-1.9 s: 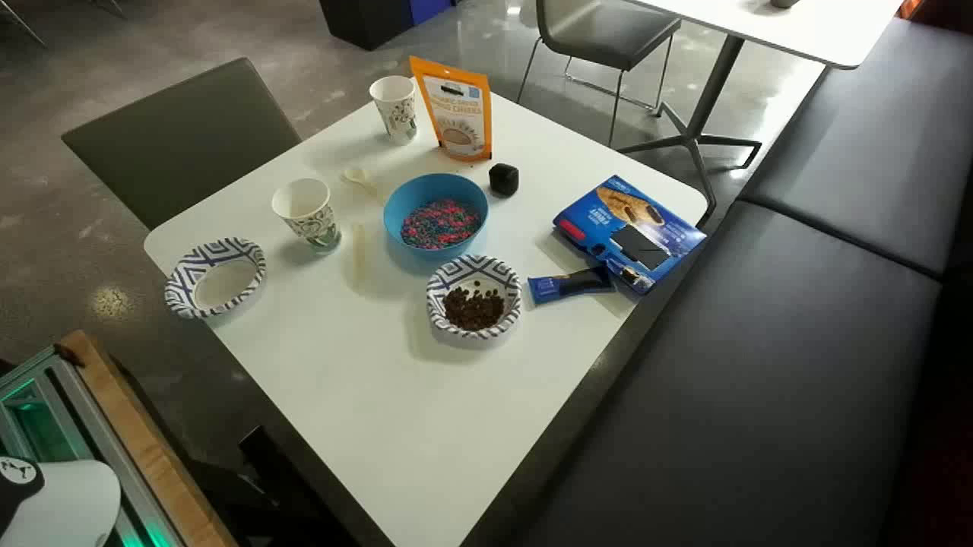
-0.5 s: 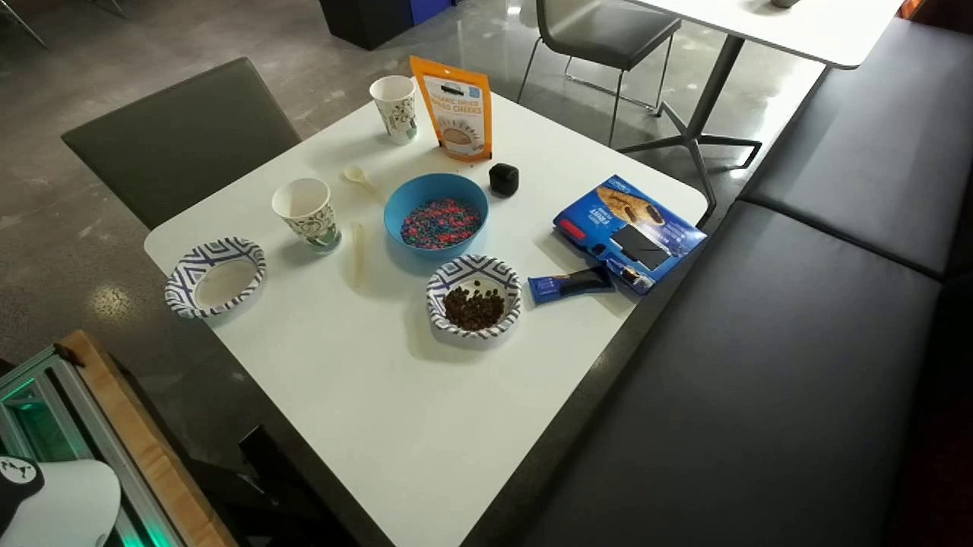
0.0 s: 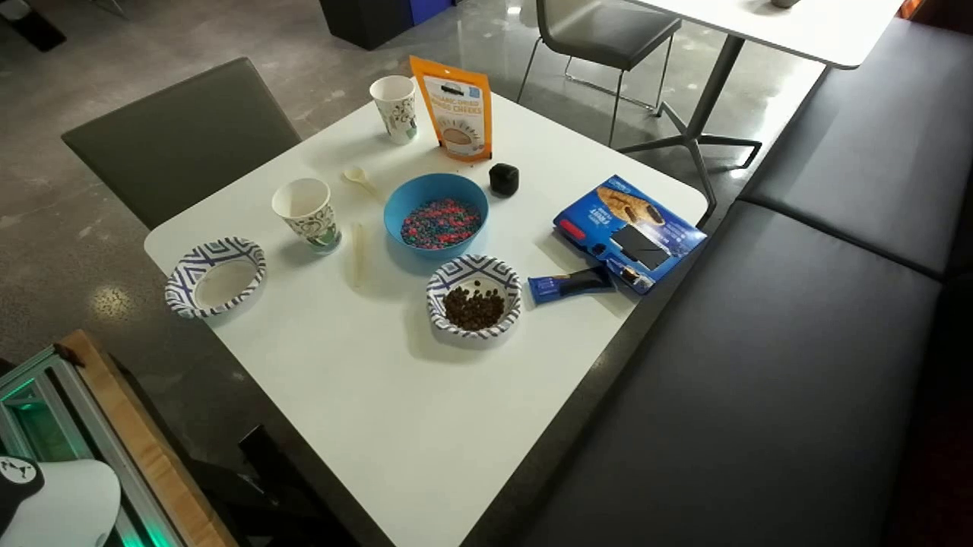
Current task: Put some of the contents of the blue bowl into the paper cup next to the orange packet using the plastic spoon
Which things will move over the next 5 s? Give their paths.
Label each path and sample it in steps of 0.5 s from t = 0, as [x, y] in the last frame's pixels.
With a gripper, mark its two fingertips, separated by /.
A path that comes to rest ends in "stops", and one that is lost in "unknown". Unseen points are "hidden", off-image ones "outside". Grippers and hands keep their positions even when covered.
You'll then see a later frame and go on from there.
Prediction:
gripper: [59, 46]/[27, 22] [202, 77]/[157, 62] [284, 76]/[231, 85] [330, 99]/[275, 118] [351, 108]/[301, 132] [365, 114]/[317, 137] [391, 146]/[353, 172] [390, 157]/[358, 183] [381, 162]/[352, 188] [378, 182]/[358, 199] [376, 181]/[363, 193]

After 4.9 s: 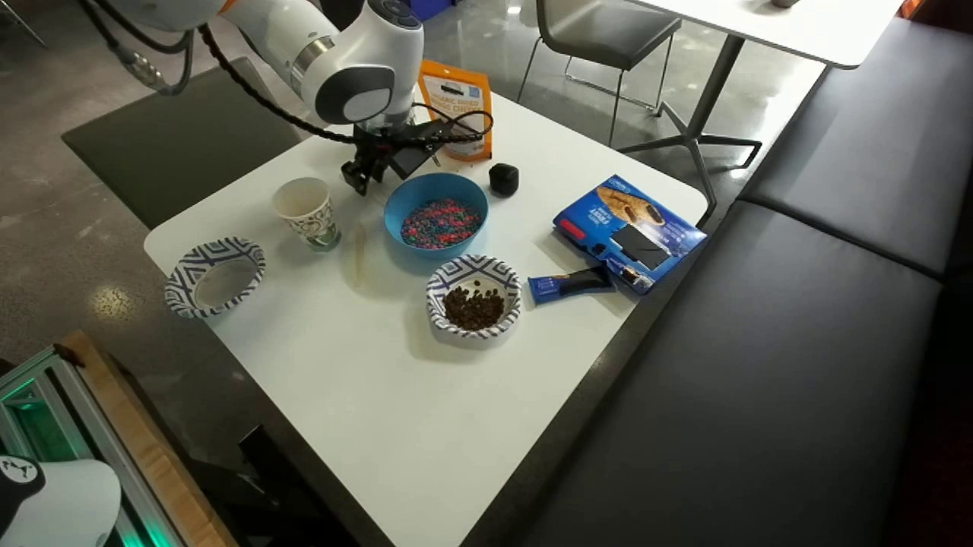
white plastic spoon: [363, 182] [362, 177] [341, 156] [320, 137] [314, 143] [332, 140] [363, 145] [386, 175] [409, 202] [430, 213] [429, 221]
gripper: [377, 181]/[362, 194] [367, 179]/[363, 183] [339, 145]/[333, 148] [326, 137]/[318, 139] [319, 140]/[310, 141] [329, 136]/[321, 137] [374, 136]/[366, 137] [403, 179]/[395, 179] [410, 207]/[402, 206] [435, 217]/[427, 216] [435, 229]/[428, 228]

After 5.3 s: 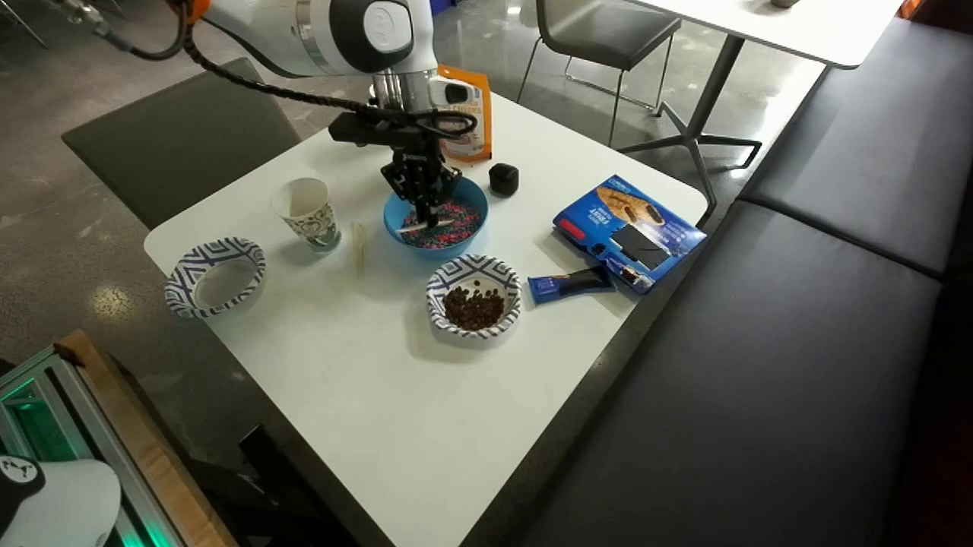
white plastic spoon: [429, 225] [429, 222] [441, 226] [440, 226] [439, 225] [427, 210] [409, 173] [375, 116] [369, 79] stops
gripper: [434, 226]/[428, 225] [433, 224]/[426, 222] [445, 231]/[438, 229] [446, 230]/[438, 228] [444, 221]/[436, 220] [433, 206]/[424, 205] [414, 166]/[405, 165] [381, 112]/[372, 111] [373, 79]/[365, 79] stops

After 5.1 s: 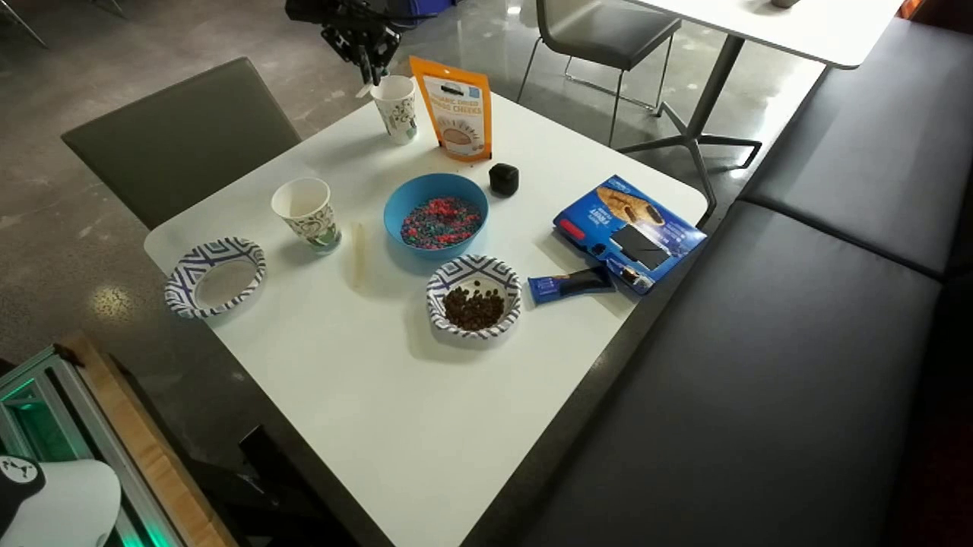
white plastic spoon: [375, 84] [377, 84] [378, 84] [386, 90] [384, 87] [382, 83] [380, 80] [372, 73] [374, 65] [381, 62] [390, 101]
gripper: [378, 83]/[371, 82] [380, 82]/[373, 81] [381, 82]/[374, 81] [391, 90]/[385, 90] [382, 95]/[375, 95] [389, 81]/[383, 83] [383, 79]/[378, 82] [376, 70]/[372, 74] [378, 60]/[374, 65] [382, 51]/[376, 53] [392, 99]/[385, 100]

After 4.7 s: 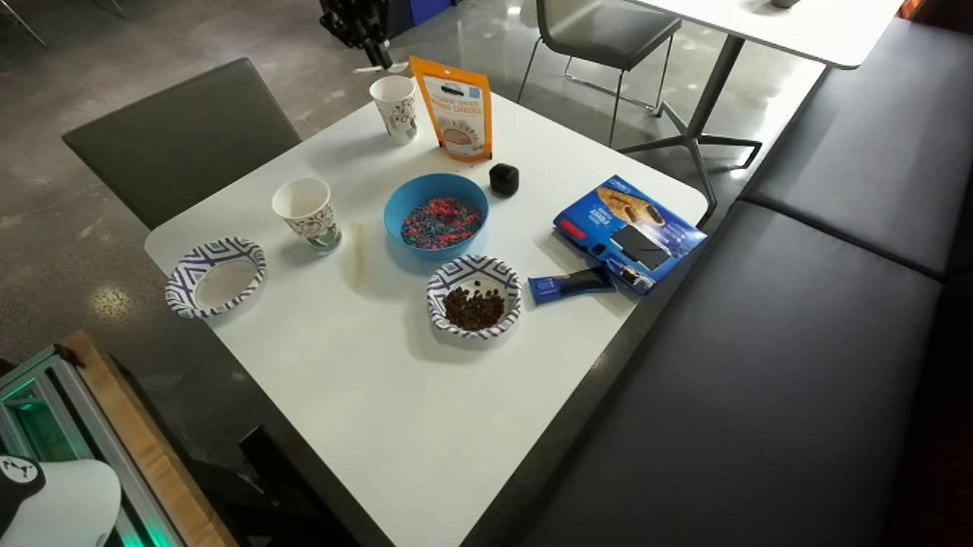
white plastic spoon: [386, 68] [392, 127] [395, 136] [398, 148] [408, 182] [420, 202] [428, 216] [424, 222] [424, 228] [431, 229] [434, 229]
gripper: [390, 66]/[383, 67] [397, 131]/[389, 131] [399, 136]/[391, 136] [403, 147]/[395, 147] [410, 185]/[402, 184] [434, 201]/[427, 199] [428, 221]/[421, 220] [425, 225]/[418, 224] [427, 230]/[420, 229] [438, 229]/[431, 229] [442, 233]/[434, 231]

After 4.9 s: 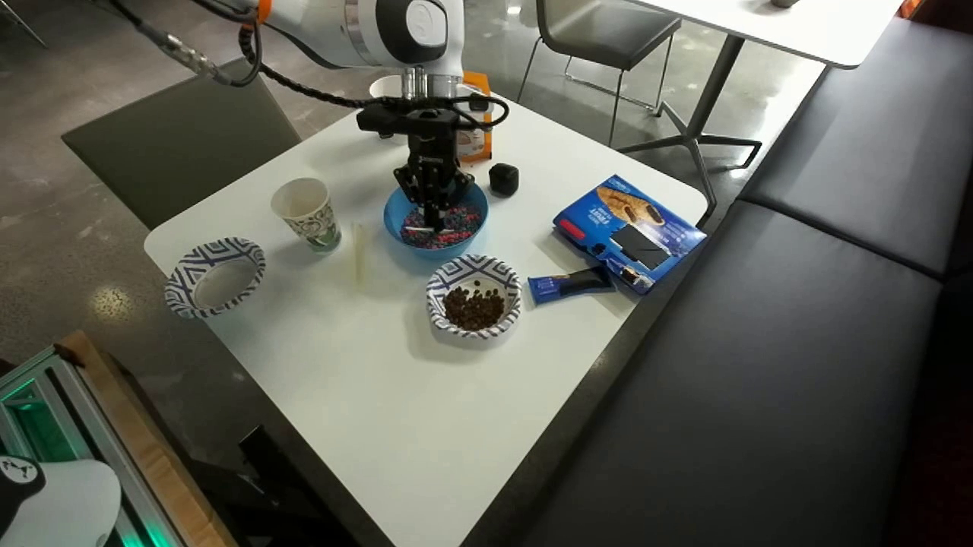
white plastic spoon: [433, 229] [438, 228] [444, 227] [446, 227] [442, 228] [438, 224] [430, 215] [418, 196] [396, 165] [368, 123] [359, 78]
gripper: [440, 232]/[433, 231] [450, 237]/[443, 235] [452, 236]/[444, 235] [449, 234]/[442, 233] [447, 229]/[439, 229] [443, 225]/[435, 225] [434, 209]/[426, 210] [426, 196]/[418, 197] [399, 162]/[391, 163] [370, 120]/[362, 121] [365, 78]/[356, 78]

